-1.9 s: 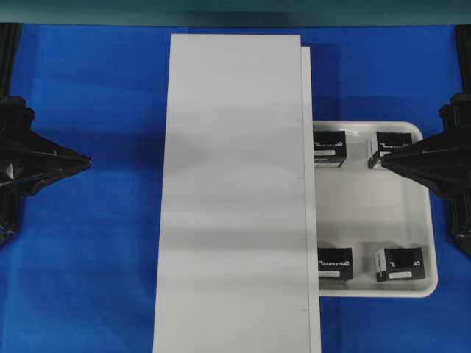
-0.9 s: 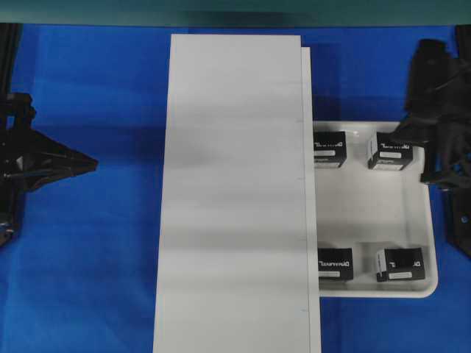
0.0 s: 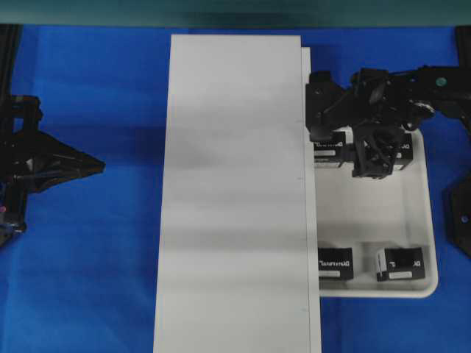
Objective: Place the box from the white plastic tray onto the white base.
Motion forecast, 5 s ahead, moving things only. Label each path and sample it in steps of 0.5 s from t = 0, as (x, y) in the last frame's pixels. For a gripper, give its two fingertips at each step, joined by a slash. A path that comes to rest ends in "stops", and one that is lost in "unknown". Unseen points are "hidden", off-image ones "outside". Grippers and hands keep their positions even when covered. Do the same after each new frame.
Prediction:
small black box: (329, 149) (329, 149) (329, 149) (329, 149) (333, 149) (343, 130) (343, 99) (313, 91) (294, 90) (288, 99) (288, 99)
robot's left gripper: (98, 170)/(98, 170) (100, 171)/(100, 171) (100, 171)/(100, 171) (100, 171)/(100, 171) (100, 171)/(100, 171) (101, 172)/(101, 172) (100, 176)/(100, 176) (99, 177)/(99, 177) (110, 179)/(110, 179) (114, 180)/(114, 180) (115, 180)/(115, 180)
robot's right gripper: (343, 163)/(341, 124) (334, 169)/(332, 121) (327, 173)/(325, 126) (326, 176)/(325, 130) (331, 171)/(330, 143) (348, 159)/(348, 128) (348, 108)/(349, 74) (304, 98)/(303, 66) (289, 109)/(289, 79) (286, 117)/(286, 88) (284, 120)/(284, 90)

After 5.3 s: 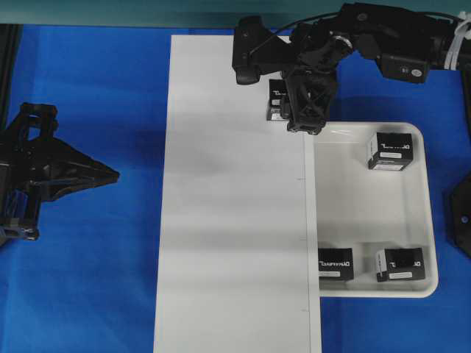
robot's left gripper: (115, 180)/(115, 180) (114, 180)/(114, 180) (114, 180)/(114, 180) (113, 178)/(113, 178) (110, 177)/(110, 177) (109, 176)/(109, 176) (91, 158)/(91, 158) (76, 149)/(76, 149) (74, 146)/(74, 146) (79, 148)/(79, 148) (84, 151)/(84, 151)
robot's right gripper: (285, 120)/(285, 91) (285, 130)/(284, 83) (281, 128)/(281, 81) (275, 105)/(280, 53) (288, 108)/(293, 48) (329, 117)/(336, 52) (367, 134)/(373, 67) (384, 157)/(387, 89) (387, 152)/(392, 81) (420, 145)/(428, 72) (435, 160)/(438, 95)

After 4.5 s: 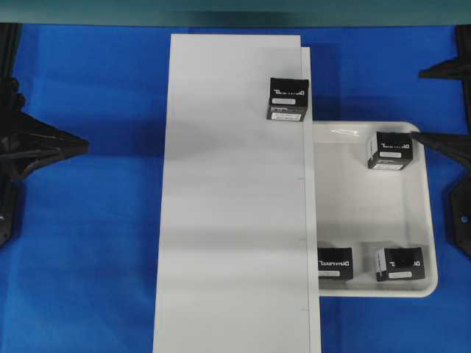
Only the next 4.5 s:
robot's left gripper: (77, 147)/(77, 147) (84, 151)/(84, 151) (80, 163)/(80, 163) (51, 165)/(51, 165) (47, 164)/(47, 164) (45, 163)/(45, 163) (47, 164)/(47, 164) (51, 167)/(51, 167) (54, 169)/(54, 169) (54, 169)/(54, 169)
robot's right gripper: (418, 143)/(427, 70) (434, 160)/(437, 94) (440, 167)/(441, 102) (452, 180)/(448, 112) (449, 200)/(440, 133) (455, 202)/(444, 134) (456, 203)/(446, 135) (453, 205)/(442, 137) (450, 206)/(440, 140) (446, 208)/(437, 142)

